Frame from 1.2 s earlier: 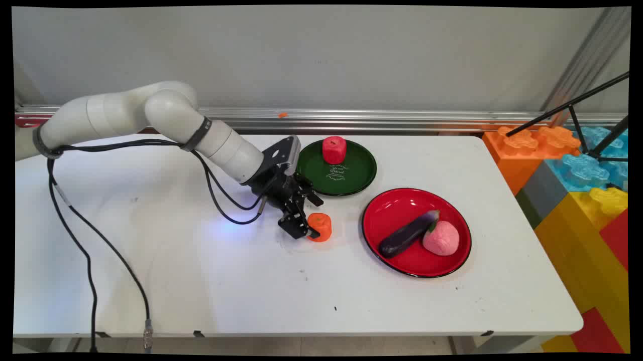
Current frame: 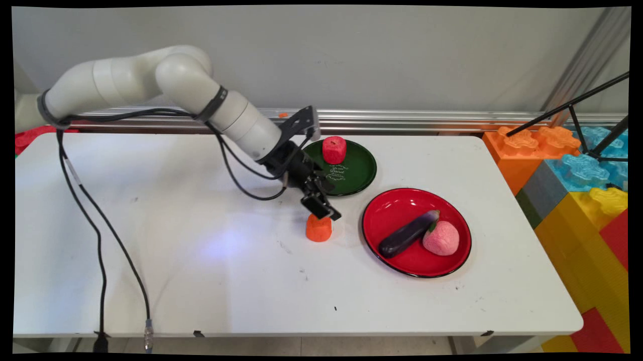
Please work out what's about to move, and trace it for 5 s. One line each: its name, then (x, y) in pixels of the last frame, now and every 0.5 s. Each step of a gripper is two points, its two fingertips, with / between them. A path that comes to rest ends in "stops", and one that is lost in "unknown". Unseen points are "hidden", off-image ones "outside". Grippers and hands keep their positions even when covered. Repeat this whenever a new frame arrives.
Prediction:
purple eggplant: (408, 235) (408, 235) (408, 235) (408, 235) (408, 235) (408, 235) (408, 235) (411, 235) (413, 230) (420, 204) (424, 195)
robot gripper: (337, 217)/(331, 190) (353, 217)/(343, 193) (369, 217)/(356, 197) (386, 226)/(369, 208) (403, 242)/(383, 223) (408, 251)/(387, 232) (411, 257)/(389, 236) (400, 252)/(390, 239) (402, 247)/(392, 234) (411, 218)/(401, 206) (411, 208)/(403, 196)

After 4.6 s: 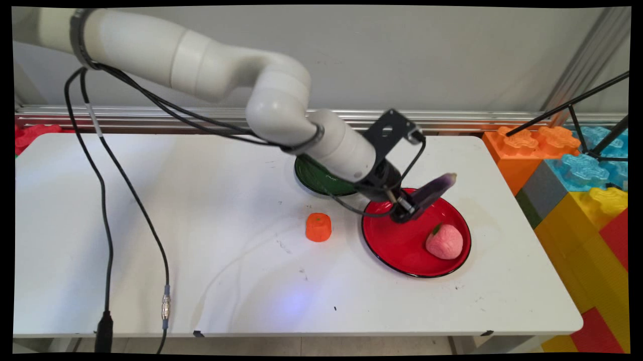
purple eggplant: (422, 199) (425, 194) (420, 198) (391, 224) (363, 240) (341, 251) (326, 255) (318, 253) (306, 257) (293, 263) (291, 264)
robot gripper: (413, 213)/(403, 201) (410, 207)/(403, 195) (401, 212)/(395, 200) (371, 240)/(366, 226) (341, 255)/(338, 240) (318, 266)/(316, 250) (302, 270)/(301, 255) (293, 269)/(293, 254) (280, 273)/(281, 258) (265, 278)/(267, 263) (263, 279)/(265, 264)

